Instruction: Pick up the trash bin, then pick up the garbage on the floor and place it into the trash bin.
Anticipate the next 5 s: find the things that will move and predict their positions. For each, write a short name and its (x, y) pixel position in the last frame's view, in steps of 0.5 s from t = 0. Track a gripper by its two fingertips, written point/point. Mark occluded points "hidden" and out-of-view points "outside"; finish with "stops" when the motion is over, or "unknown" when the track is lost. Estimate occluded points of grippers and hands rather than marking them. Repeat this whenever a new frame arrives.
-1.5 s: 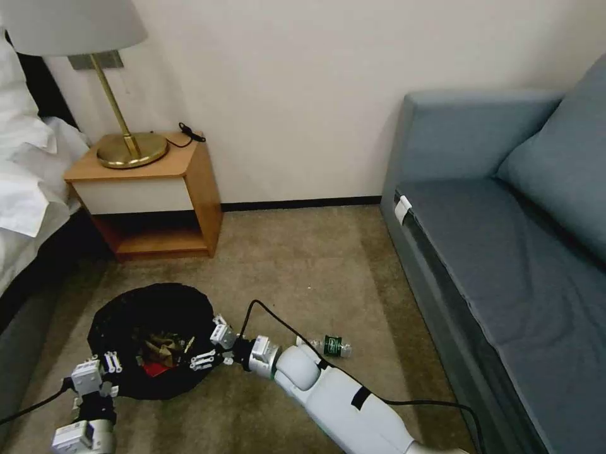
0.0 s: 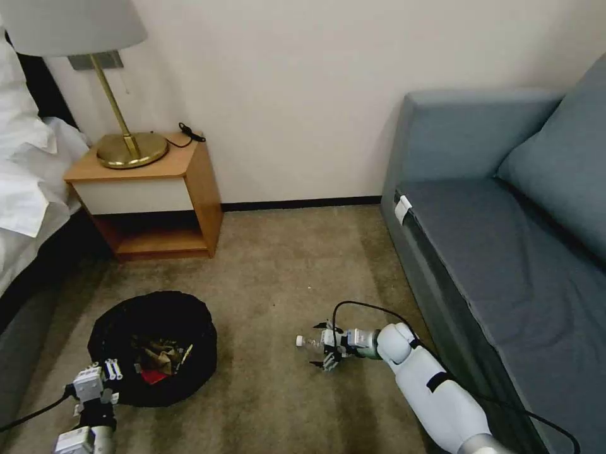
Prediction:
trash bin with black liner: (152, 348) (152, 348) (152, 348) (153, 348) (153, 345) (156, 344) (158, 344) (157, 345) (155, 344) (146, 335) (147, 337)
clear plastic bottle with green label: (324, 346) (322, 346) (320, 346) (305, 342) (237, 320) (181, 319) (166, 329) (170, 336) (174, 339) (171, 327) (162, 332)
robot's left gripper: (107, 341)/(110, 341) (107, 341)/(111, 340) (107, 341)/(110, 340) (107, 341)/(110, 340) (107, 337)/(111, 336) (111, 335)/(115, 334) (113, 337)/(117, 336) (112, 338)/(116, 337) (108, 338)/(112, 337) (93, 337)/(97, 335) (91, 358)/(93, 355)
robot's right gripper: (316, 328)/(312, 362) (326, 328)/(322, 359) (323, 341)/(322, 355) (313, 337)/(312, 346) (241, 307)/(236, 316) (177, 315)/(169, 325) (168, 325)/(159, 335) (181, 315)/(157, 342) (203, 295)/(170, 327) (259, 267)/(227, 288) (266, 267)/(234, 288)

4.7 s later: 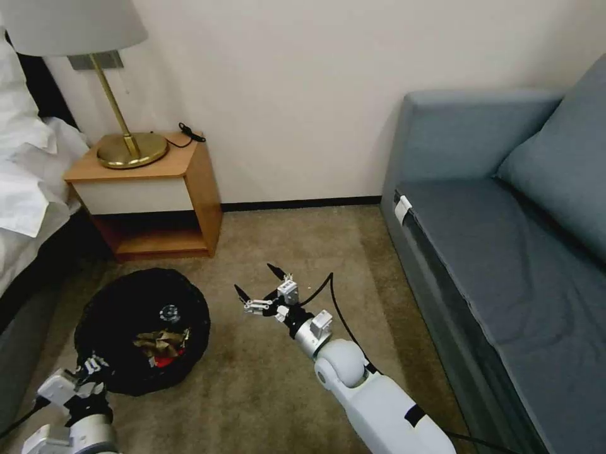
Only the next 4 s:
trash bin with black liner: (142, 331) (150, 341) stops
clear plastic bottle with green label: (169, 323) (157, 338) (152, 349) (151, 350) (151, 350) hidden hidden hidden hidden
robot's left gripper: (88, 346)/(91, 343) (97, 363)/(99, 360) (85, 379)/(98, 361) (49, 356)/(98, 326) (90, 305)/(140, 289) (138, 283)/(183, 274) (145, 286)/(189, 277) stops
robot's right gripper: (269, 266)/(237, 286) (262, 265)/(230, 286) (263, 270)/(230, 291) (280, 267)/(246, 286) (311, 260)/(274, 270) (330, 261)/(293, 269) stops

